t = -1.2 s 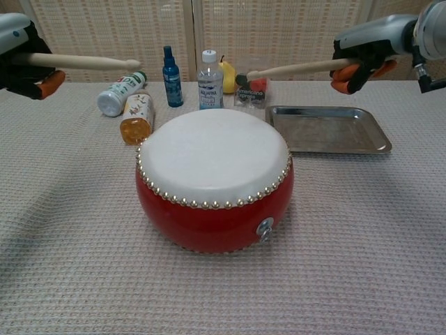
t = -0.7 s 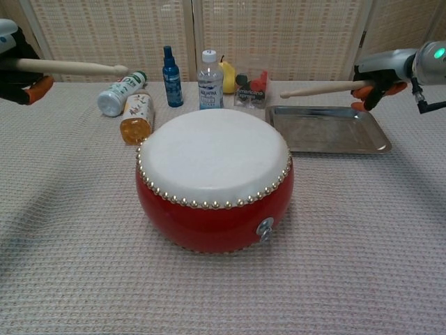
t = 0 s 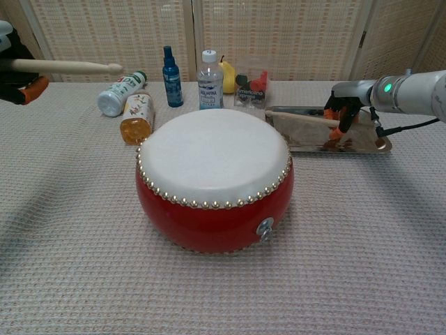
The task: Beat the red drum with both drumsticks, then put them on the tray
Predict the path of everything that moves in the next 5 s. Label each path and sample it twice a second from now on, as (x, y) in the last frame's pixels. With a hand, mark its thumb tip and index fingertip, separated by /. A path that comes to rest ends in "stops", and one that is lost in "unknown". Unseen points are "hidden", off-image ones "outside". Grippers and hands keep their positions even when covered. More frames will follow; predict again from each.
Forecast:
wooden drumstick: (316, 121) (325, 133) stops
wooden drumstick: (34, 66) (27, 61) (39, 49) (113, 57) (155, 71) (179, 77) (194, 78) (202, 82) (204, 81) (204, 80) (198, 73)
left robot hand: (46, 80)/(33, 64) (40, 76)/(26, 60) (52, 66)/(39, 49) (107, 67)/(95, 54) (139, 79)/(130, 66) (157, 85)/(150, 71) (168, 87)/(163, 73) (177, 88)/(172, 74) (179, 88)/(175, 74) (180, 88)/(175, 75) (173, 90)/(174, 70)
right robot hand: (332, 137)/(328, 117) (330, 132)/(318, 113) (330, 107)/(312, 85) (341, 67)/(319, 43) (290, 89)/(273, 64) (240, 112)/(229, 82) (212, 109)/(209, 76) (201, 101)/(204, 73) (197, 96)/(202, 70) (196, 93)/(202, 69) (200, 91)/(207, 67)

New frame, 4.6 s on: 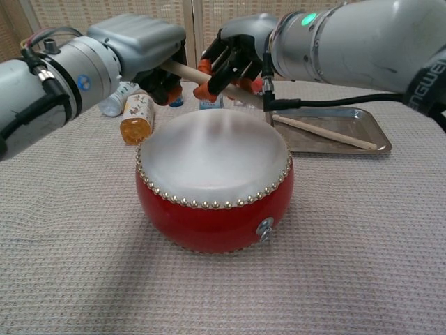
wooden drumstick: (204, 80) (197, 72) (198, 75) (203, 72) (246, 60) (322, 58) (359, 87) (350, 114) (335, 129) (329, 137) (329, 140)
left robot hand: (180, 89)/(176, 75) (171, 91)/(174, 69) (173, 98)/(201, 38) (164, 91)/(192, 29) (132, 88)/(157, 28) (99, 87)/(122, 27) (72, 88)/(93, 25) (58, 91)/(78, 28) (48, 91)/(67, 29) (46, 88)/(64, 24) (30, 85)/(45, 19)
right robot hand: (196, 93)/(202, 68) (201, 90)/(208, 66) (199, 87)/(208, 65) (204, 84)/(212, 62) (248, 74)/(255, 51) (318, 72)/(325, 50) (353, 98)/(359, 79) (350, 122)/(354, 107) (337, 133)/(336, 119) (337, 130)/(328, 112) (371, 106)/(354, 78)

